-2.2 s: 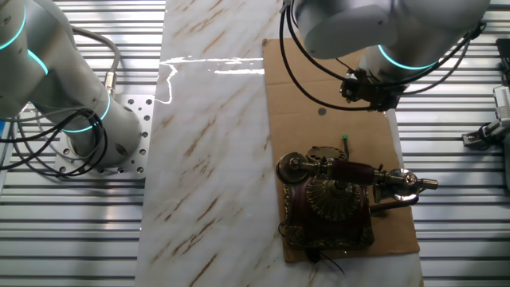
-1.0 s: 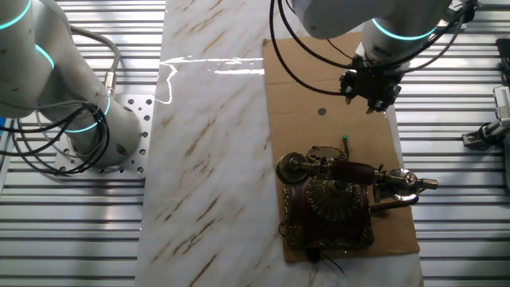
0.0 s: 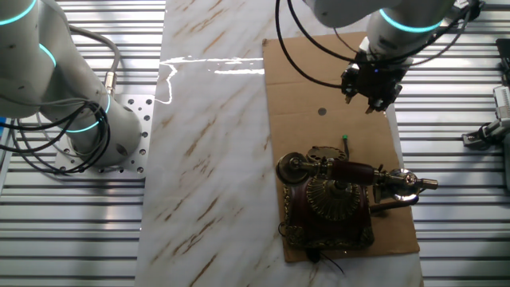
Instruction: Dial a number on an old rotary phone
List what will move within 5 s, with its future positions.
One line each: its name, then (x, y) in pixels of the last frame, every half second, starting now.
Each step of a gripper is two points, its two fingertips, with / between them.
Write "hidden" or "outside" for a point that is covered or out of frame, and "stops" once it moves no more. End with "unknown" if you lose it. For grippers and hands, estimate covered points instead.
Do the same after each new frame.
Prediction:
gripper: (351, 103)/(366, 110) (350, 103)/(366, 111) (351, 103)/(366, 111) (351, 104)/(366, 111) (351, 104)/(366, 112) (351, 103)/(366, 111) (350, 108)/(365, 116) (349, 113)/(365, 122) (349, 124)/(365, 132) (350, 129)/(366, 137) (349, 136)/(366, 144)

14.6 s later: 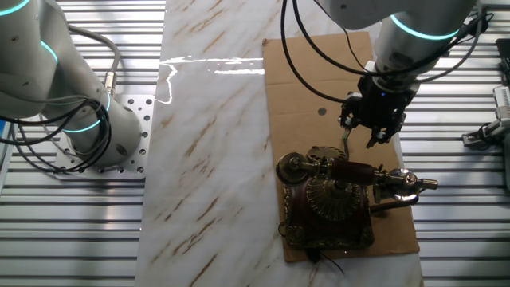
gripper: (350, 137)/(367, 144) (346, 137)/(363, 144) (346, 136)/(362, 144) (343, 137)/(360, 145) (342, 139)/(358, 147) (345, 145)/(361, 152) (345, 145)/(361, 151) (340, 149)/(356, 155) (340, 151)/(355, 157) (344, 152)/(352, 155) (346, 153)/(350, 155)

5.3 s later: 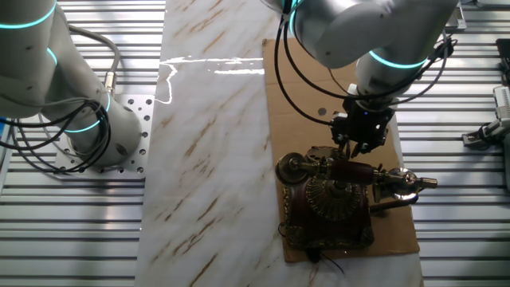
thin pen with green top: (347, 148) (347, 148) (347, 148) (348, 148) (348, 147) (358, 140) (358, 135) (355, 131) (352, 125) (351, 121) (351, 120)
gripper: (344, 152)/(351, 155) (344, 152)/(351, 155) (342, 153)/(350, 156) (342, 153)/(350, 155) (346, 152)/(349, 153) (352, 146)/(355, 148) (362, 133)/(365, 135) (355, 130)/(358, 131) (351, 124)/(354, 126) stops

